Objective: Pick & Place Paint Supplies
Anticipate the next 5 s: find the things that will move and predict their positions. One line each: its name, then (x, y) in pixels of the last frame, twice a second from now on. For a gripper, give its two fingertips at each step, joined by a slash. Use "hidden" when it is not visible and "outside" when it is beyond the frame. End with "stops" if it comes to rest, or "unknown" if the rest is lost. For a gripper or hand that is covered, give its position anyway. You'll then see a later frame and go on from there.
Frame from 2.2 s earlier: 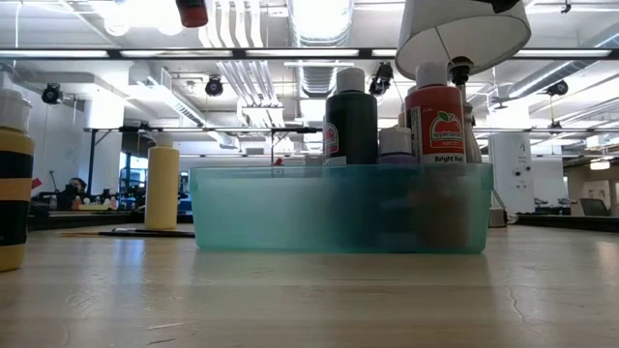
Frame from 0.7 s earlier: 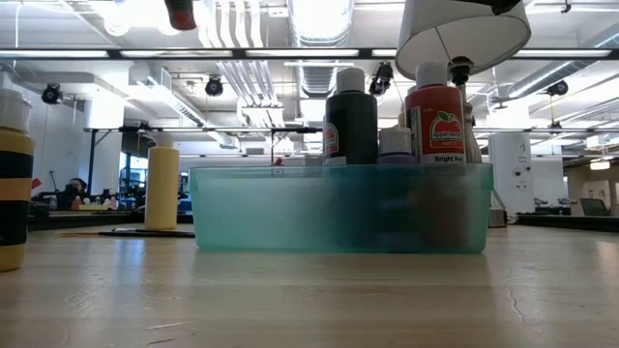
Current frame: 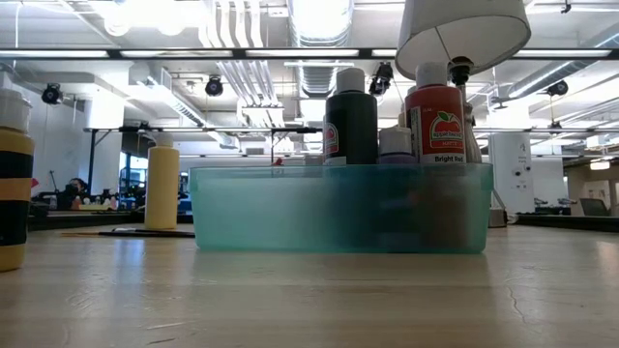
robot's right gripper: outside outside outside outside/(329, 5) (320, 2)/(326, 6) (325, 2)/(330, 6) (360, 0)/(363, 7) outside outside outside outside

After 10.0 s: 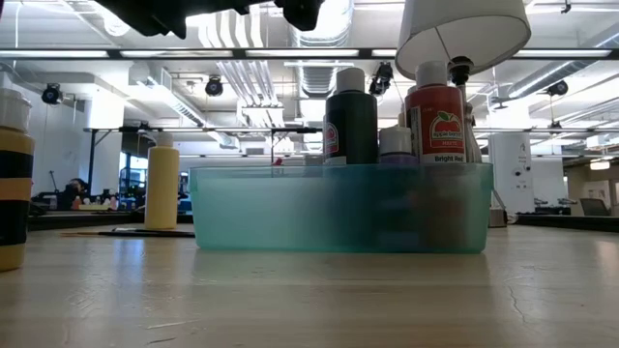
red paint bottle with black stripes: hidden hidden (376, 3) (379, 11) (386, 13) (394, 12) (398, 9) (392, 11) (384, 12) (379, 10) (380, 9)
robot's right gripper: outside outside outside outside/(333, 8) outside/(329, 6) outside/(329, 3) outside outside/(323, 7) outside outside outside

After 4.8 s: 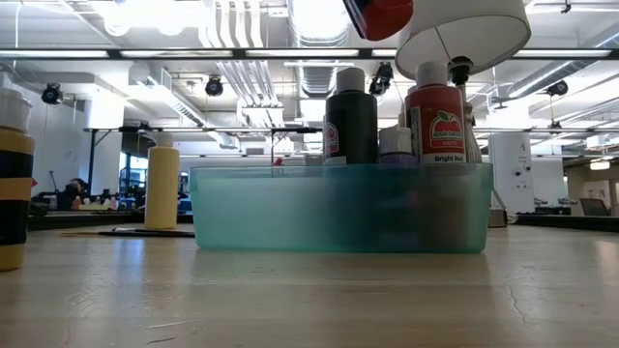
red paint bottle with black stripes: (378, 10) (383, 7) (379, 6) (374, 7) (368, 8) (341, 22) (310, 38) (291, 64) (291, 105) (291, 147) (303, 181)
robot's left gripper: outside outside outside outside outside outside outside (280, 63)/(274, 58) (276, 112)/(269, 106) (289, 124)/(285, 118) (302, 152)/(298, 148)
robot's right gripper: outside outside outside outside outside outside/(333, 12) outside/(415, 7) (461, 24)/(454, 51) (466, 32)/(459, 62) stops

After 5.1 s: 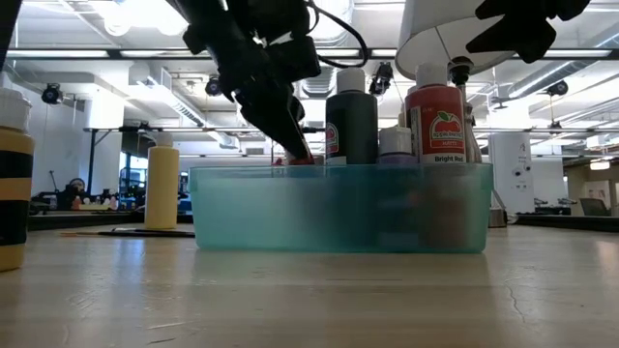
robot's left gripper: (302, 156)/(299, 153) (309, 162)/(305, 159) (304, 149)/(299, 143) (288, 71)/(282, 57) (282, 18)/(277, 3) (258, 33)/(250, 19) outside (199, 6)/outside (189, 21)/(176, 3) (135, 34)/(115, 17) (138, 1)/outside
robot's right gripper: (465, 34)/(458, 64) (464, 34)/(458, 65) (464, 34)/(458, 65) (465, 40)/(459, 66) (464, 44)/(459, 66) (465, 41)/(459, 68) (465, 40)/(458, 69) (462, 44)/(458, 68) (462, 49)/(458, 70) stops

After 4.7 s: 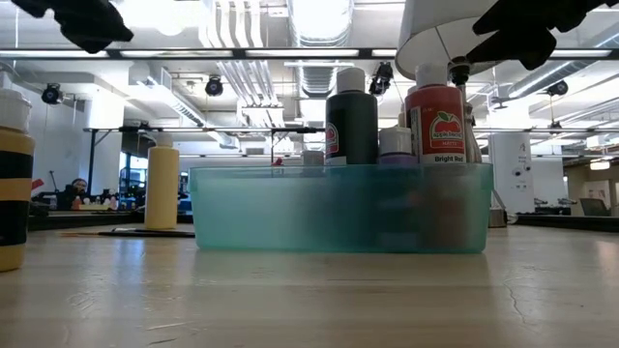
robot's left gripper: (132, 32)/(113, 11) (146, 1)/outside (108, 27)/(82, 1) (83, 21)/outside (100, 25)/outside outside outside outside (88, 36)/(101, 13) (28, 67)/(36, 39) (19, 73)/(25, 45)
robot's right gripper: (462, 49)/(458, 73) (461, 50)/(458, 71) (462, 49)/(458, 72) (463, 42)/(457, 65) (465, 40)/(459, 59) (465, 42)/(460, 58) (465, 41)/(459, 60) (467, 57)/(461, 71) (468, 64)/(463, 75) stops

